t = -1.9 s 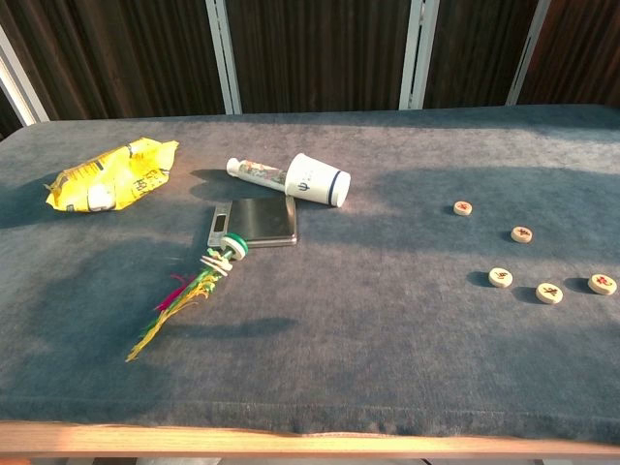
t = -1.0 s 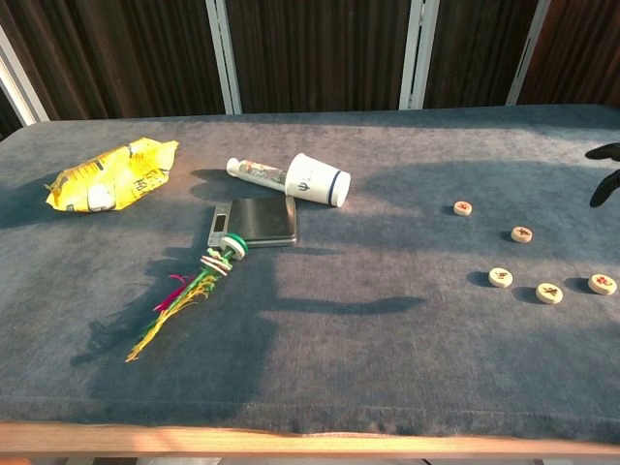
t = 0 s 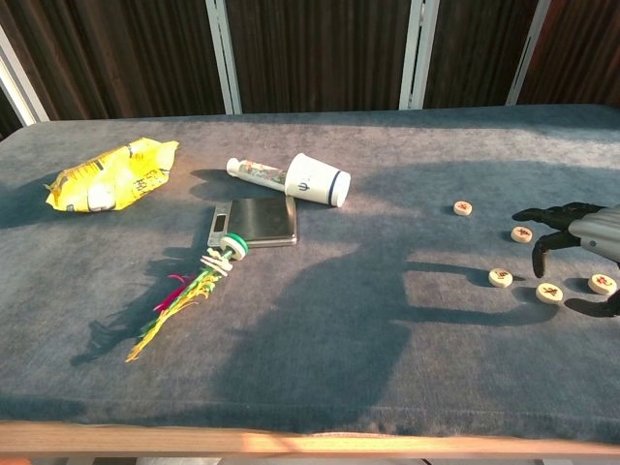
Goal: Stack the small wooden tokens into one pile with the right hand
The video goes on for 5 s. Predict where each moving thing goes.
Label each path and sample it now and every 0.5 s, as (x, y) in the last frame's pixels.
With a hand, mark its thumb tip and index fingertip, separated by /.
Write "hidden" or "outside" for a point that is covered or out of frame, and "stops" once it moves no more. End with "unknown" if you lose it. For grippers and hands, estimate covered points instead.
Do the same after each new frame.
round wooden token with black character: (549, 294) (550, 291) (556, 279) (604, 277) stops
round wooden token with black character: (500, 278) (500, 278) (500, 278) (500, 278) (500, 278) (500, 278) (500, 278) (500, 278) (501, 278) (510, 271) (557, 263)
right robot hand: (568, 303)/(540, 275) (560, 301)/(535, 280) (567, 291)/(543, 270) (611, 288)/(592, 266) (615, 289)/(593, 269) (615, 280)/(575, 247) (562, 279)/(526, 248) (520, 281)/(492, 256) (515, 285)/(492, 265) (520, 280)/(499, 263) (567, 274)/(544, 254)

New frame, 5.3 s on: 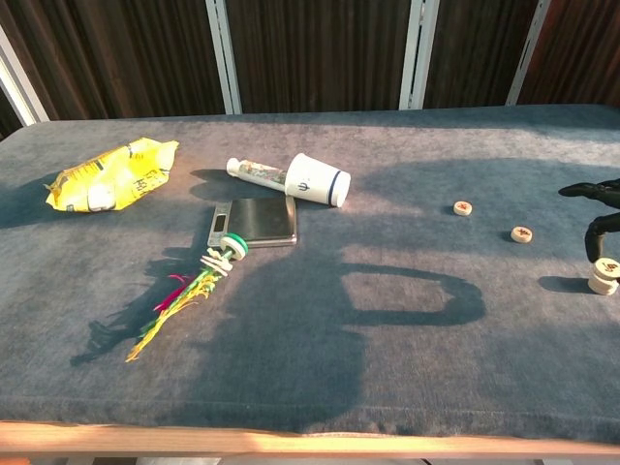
right robot hand: (618, 281)/(594, 260) (618, 279)/(605, 258) (618, 281)/(599, 258) (618, 283)/(594, 253) (618, 318)/(609, 286) (618, 316)/(618, 287) (618, 305)/(618, 276) (618, 288)/(618, 256) (613, 249)/(603, 218) (580, 216)/(559, 190) (543, 233)/(527, 212)

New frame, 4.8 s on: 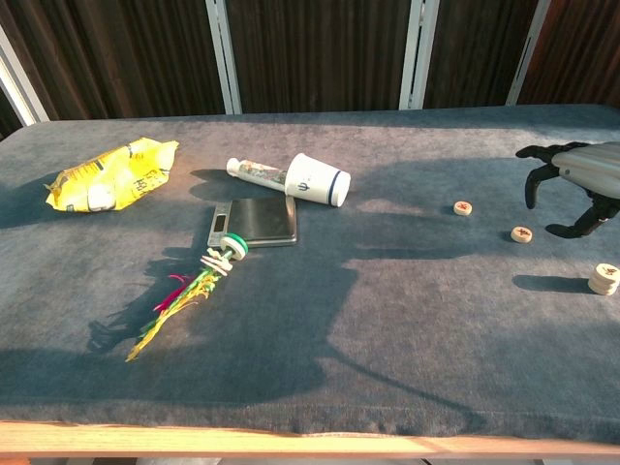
round wooden token with red character: (521, 234) (521, 234) (521, 234) (519, 220) (582, 252) hidden (618, 261) (615, 267) stops
right robot hand: (548, 229)/(531, 206) (536, 240)/(520, 221) (527, 244)/(515, 227) (525, 230)/(513, 211) (598, 265)/(581, 243) (618, 269)/(618, 247) (618, 272)/(611, 251) (618, 277)/(604, 256) (618, 275)/(598, 246) (612, 247)/(586, 210) (553, 195)/(526, 159)

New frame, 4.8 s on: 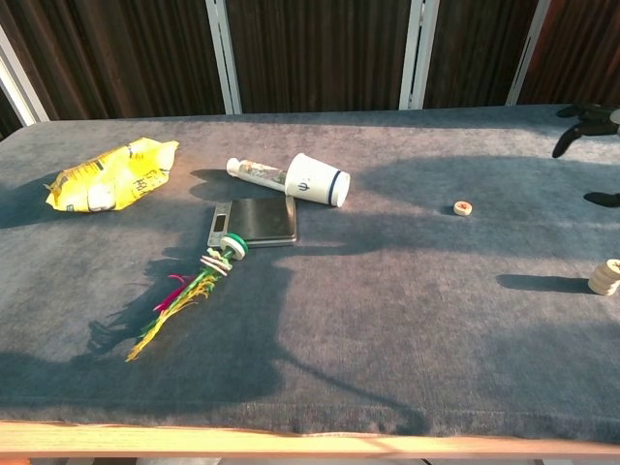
small wooden token with red character: (462, 208) (462, 208) (462, 208) (462, 209) (458, 209) (495, 236) (564, 278) hidden hidden (618, 263) (618, 261)
right robot hand: (587, 197)/(555, 156) (501, 192)/(482, 162) (476, 207)/(461, 185) (468, 216)/(458, 199) (462, 217)/(454, 201) (504, 246)/(486, 227) (595, 275)/(578, 253) (618, 254)/(618, 232) (618, 264)/(618, 243) (618, 272)/(612, 251) (618, 258)/(598, 225)

